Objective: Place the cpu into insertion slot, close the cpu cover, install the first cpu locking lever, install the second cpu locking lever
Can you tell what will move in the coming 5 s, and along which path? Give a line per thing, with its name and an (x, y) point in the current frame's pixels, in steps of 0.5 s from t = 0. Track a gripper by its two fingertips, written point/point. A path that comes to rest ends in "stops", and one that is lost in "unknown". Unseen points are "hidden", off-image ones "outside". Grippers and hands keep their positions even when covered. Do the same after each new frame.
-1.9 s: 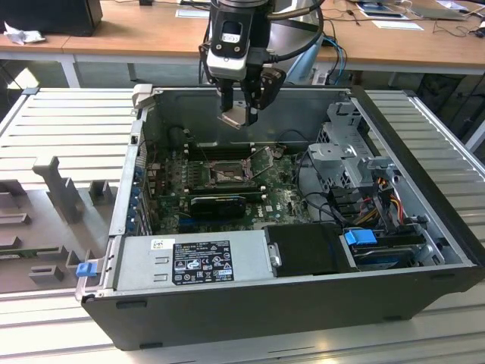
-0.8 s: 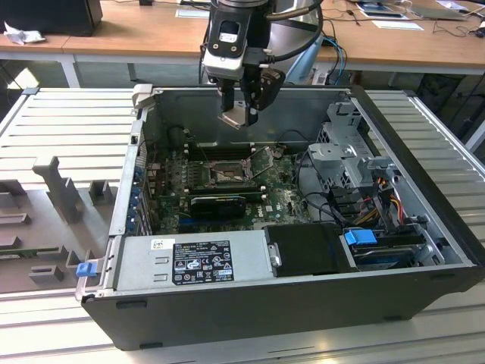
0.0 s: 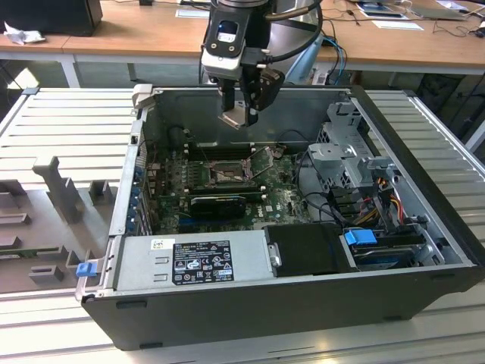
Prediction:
silver cpu chip: (236, 117) (236, 117) (236, 117) (237, 118) (237, 119) (237, 120) (237, 121) (238, 122) (238, 123) (238, 129) (237, 135)
gripper: (249, 124)/(230, 112) (249, 124)/(230, 112) (249, 125)/(231, 112) (249, 125)/(232, 112) (248, 127)/(233, 113) (248, 127)/(234, 113) (248, 128)/(236, 113) (247, 130)/(237, 115) (246, 132)/(239, 116) (245, 138)/(239, 122) (244, 146)/(240, 130)

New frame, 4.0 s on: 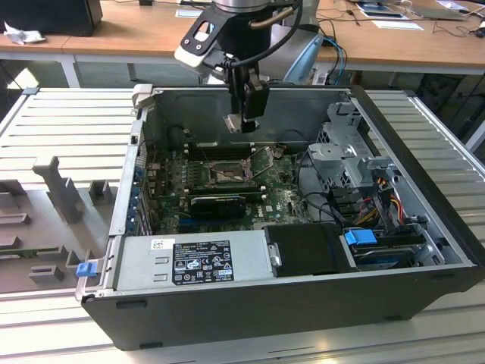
silver cpu chip: (238, 123) (238, 129) (237, 135) (237, 140) (237, 141) (237, 142) stops
gripper: (246, 132)/(239, 116) (245, 138)/(239, 122) (244, 146)/(240, 130) (243, 149)/(239, 133) (243, 150)/(239, 134) (243, 151)/(239, 135) stops

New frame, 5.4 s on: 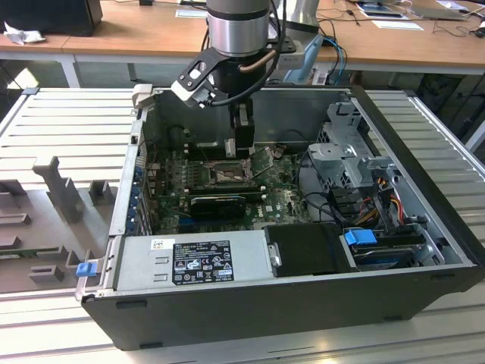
silver cpu chip: (236, 148) (236, 151) (236, 154) (236, 157) (236, 159) (235, 160) (235, 162) (235, 164) (235, 165) (235, 167) (235, 169)
gripper: (242, 157)/(239, 141) (241, 161)/(239, 145) (241, 164)/(239, 147) (241, 166)/(239, 150) (241, 168)/(238, 152) (240, 170)/(238, 154) (240, 172)/(238, 156) (240, 173)/(238, 157) (240, 174)/(238, 158) stops

